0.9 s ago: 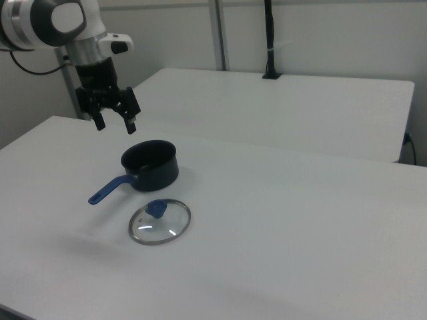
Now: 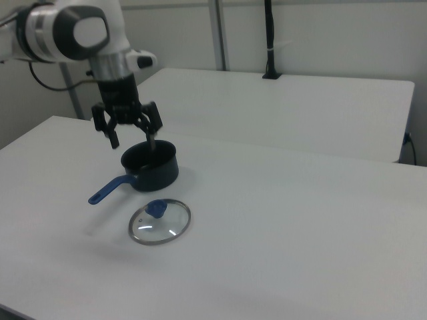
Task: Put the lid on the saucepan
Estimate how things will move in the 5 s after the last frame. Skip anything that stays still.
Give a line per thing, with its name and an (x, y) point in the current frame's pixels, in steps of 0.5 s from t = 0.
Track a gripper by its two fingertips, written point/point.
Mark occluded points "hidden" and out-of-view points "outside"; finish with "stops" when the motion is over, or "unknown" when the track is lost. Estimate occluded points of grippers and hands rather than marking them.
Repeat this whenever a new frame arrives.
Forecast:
glass lid with blue knob: (159, 221) (159, 221) (159, 221) (160, 219) (166, 203) (169, 188) (161, 173) (153, 157) (146, 146) (145, 149) (147, 150)
gripper: (150, 147)/(117, 147) (165, 190)/(134, 189) (173, 208)/(143, 207) (167, 208)/(143, 208) (165, 211)/(145, 211) (178, 166)/(159, 167) (161, 129)/(144, 129) (147, 134)/(131, 134) (148, 140)/(131, 139) (148, 143)/(128, 142) (149, 137)/(123, 136)

